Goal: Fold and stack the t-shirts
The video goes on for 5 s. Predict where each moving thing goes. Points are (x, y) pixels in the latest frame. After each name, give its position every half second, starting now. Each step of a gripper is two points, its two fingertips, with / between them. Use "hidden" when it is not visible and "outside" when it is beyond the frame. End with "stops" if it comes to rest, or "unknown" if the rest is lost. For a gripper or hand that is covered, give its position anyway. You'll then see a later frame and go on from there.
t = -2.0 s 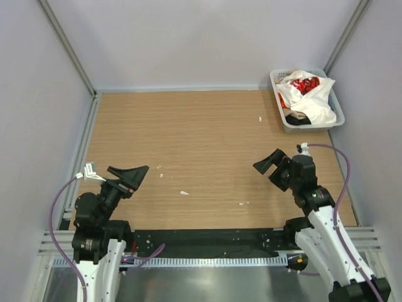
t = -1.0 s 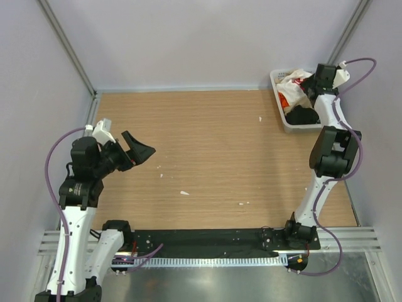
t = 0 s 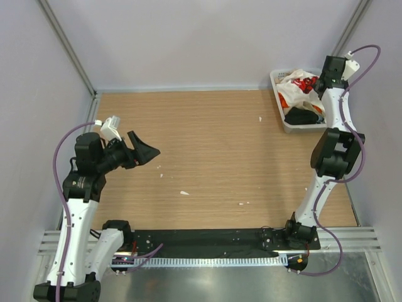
white t-shirt with red print: (304, 90) (304, 90) (305, 62) (285, 112) (249, 184) (241, 198) (241, 198) (241, 198) (238, 198) (231, 193) (221, 180)
robot's left gripper: (146, 154)/(158, 150) (147, 154)/(159, 153) (144, 154)/(156, 152) (133, 155)/(146, 151) (145, 169)/(154, 162) (185, 196)/(199, 194) (195, 213)/(209, 212) (203, 218)/(208, 218) (199, 205)/(199, 205) (188, 194)/(188, 194) (150, 151)/(150, 151)
robot's right gripper: (320, 87)/(326, 92) (325, 81)/(325, 81) outside outside (217, 116)/(219, 117) (229, 148)/(243, 150) (229, 188)/(245, 188) (232, 187)/(243, 187) (225, 191)/(240, 190) (231, 192)/(231, 192) (236, 116)/(236, 116)

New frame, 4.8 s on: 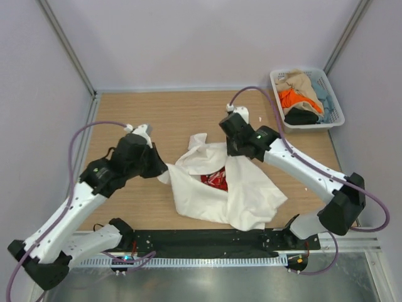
white t-shirt with red print: (225, 186) (214, 171) (203, 155) (192, 144) (185, 148) (185, 148) (185, 148) (185, 148) (167, 145) (144, 141) (183, 163)
robot's left gripper: (167, 167)/(167, 167) (117, 142)/(117, 142) (133, 148)/(133, 148) (175, 168)/(175, 168) (171, 182)/(171, 182) (168, 178)/(168, 178) (168, 177)/(168, 177) (167, 175)/(167, 175) (158, 170)/(158, 170) (68, 147)/(68, 147) (198, 145)/(198, 145)
robot's right gripper: (232, 149)/(232, 149) (260, 93)/(260, 93) (224, 43)/(224, 43) (214, 118)/(231, 118) (213, 150)/(220, 151) (204, 171)/(213, 175) (202, 169)/(209, 173) (202, 171)/(208, 174) (197, 164)/(197, 164) (139, 86)/(139, 86) (252, 102)/(252, 102)

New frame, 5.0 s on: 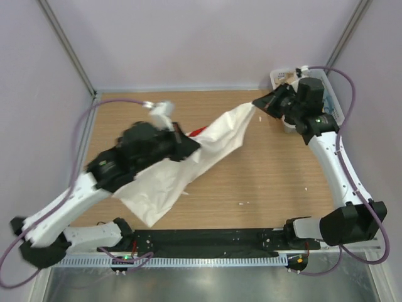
white t-shirt with red print: (183, 164) (216, 170) (234, 173) (234, 173) (234, 173) (234, 173) (234, 173) (225, 171) (212, 164) (205, 153) (201, 150)
robot's left gripper: (199, 145)/(199, 145) (236, 189)/(250, 192) (180, 158)/(191, 156) (171, 159)/(177, 158) (176, 154)/(180, 153) (174, 154)/(179, 153) (176, 154)/(178, 154) (171, 147)/(171, 147) (138, 131)/(138, 131) (168, 160)/(168, 160) (172, 201)/(183, 200)
robot's right gripper: (252, 102)/(252, 102) (266, 130)/(266, 130) (261, 135)/(270, 138) (270, 145)/(282, 148) (267, 152)/(279, 156) (265, 155)/(277, 159) (264, 157)/(275, 161) (253, 167)/(262, 169) (233, 165)/(238, 167) (240, 152)/(251, 156) (250, 162)/(262, 166)

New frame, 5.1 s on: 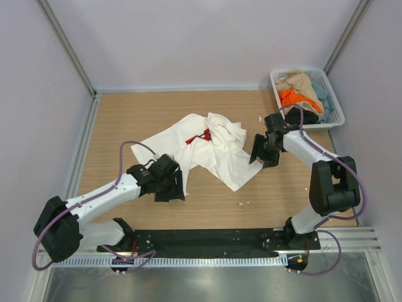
white t-shirt with red print: (201, 150) (201, 150) (201, 150) (201, 150) (201, 150) (201, 150) (201, 150) (200, 150) (200, 145) (202, 130) (230, 105)
robot's left gripper: (171, 200)/(184, 197) (174, 202)/(184, 197) (178, 198)/(185, 195) (177, 198)/(183, 195) (180, 197)/(183, 196) (179, 197)/(179, 197) (177, 196)/(177, 196) (176, 195)/(176, 195) (170, 179)/(170, 179) (146, 124)/(146, 124) (113, 86)/(113, 86)
robot's right gripper: (250, 162)/(262, 166) (250, 165)/(263, 168) (251, 167)/(264, 171) (251, 167)/(264, 170) (250, 166)/(263, 169) (253, 163)/(265, 167) (256, 164)/(264, 166) (259, 163)/(264, 165) (257, 149)/(257, 149) (269, 74)/(269, 74) (355, 5)/(355, 5)

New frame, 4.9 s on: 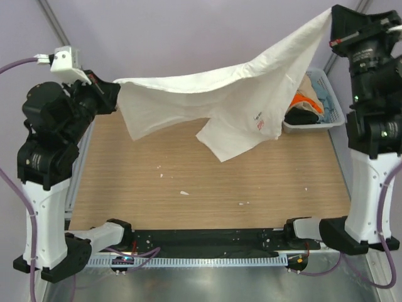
white t-shirt with red print: (232, 98) (211, 158) (217, 191) (195, 154) (190, 132) (188, 134) (187, 137) (187, 136) (187, 131) (187, 133) (186, 135)
robot's left gripper: (118, 85)/(118, 85) (15, 131)/(15, 131) (99, 84)/(99, 84) (136, 108)/(136, 108) (133, 104)/(133, 104) (121, 99)/(121, 99) (119, 101)/(119, 101) (121, 89)/(121, 89) (122, 84)/(122, 84) (122, 87)/(122, 87) (126, 102)/(126, 102)
robot's right gripper: (340, 3)/(340, 3) outside (315, 2)/(315, 2) (249, 73)/(249, 73) (243, 71)/(243, 71) (245, 78)/(245, 78) (245, 89)/(245, 89) (246, 86)/(246, 86) (245, 63)/(245, 63) (241, 74)/(241, 74) (240, 86)/(240, 86)

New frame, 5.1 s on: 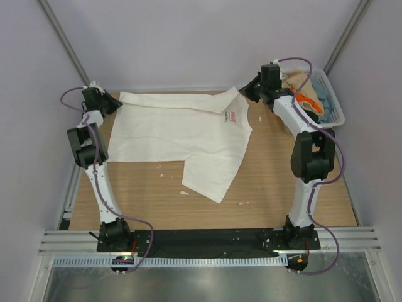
white t-shirt with red print: (186, 136) (184, 137) (184, 137) (184, 138) (184, 138) (183, 139) (183, 139) (183, 140) (185, 148) (187, 157) (187, 160)
robot's left gripper: (122, 103)/(122, 103) (120, 108)/(120, 108) (120, 110)/(120, 110) (118, 113)/(118, 113) (117, 113)/(117, 113) (112, 118)/(118, 111) (108, 120)/(113, 115) (129, 144)/(134, 141) (128, 161)/(134, 157) (117, 147)/(125, 141) (125, 130)/(129, 127)
robot's right gripper: (241, 90)/(241, 90) (243, 91)/(243, 91) (244, 93)/(244, 93) (245, 93)/(245, 93) (245, 96)/(245, 96) (243, 101)/(247, 104) (231, 129)/(243, 130) (203, 154)/(214, 152) (217, 177)/(228, 175) (222, 148)/(237, 148) (235, 123)/(242, 125)

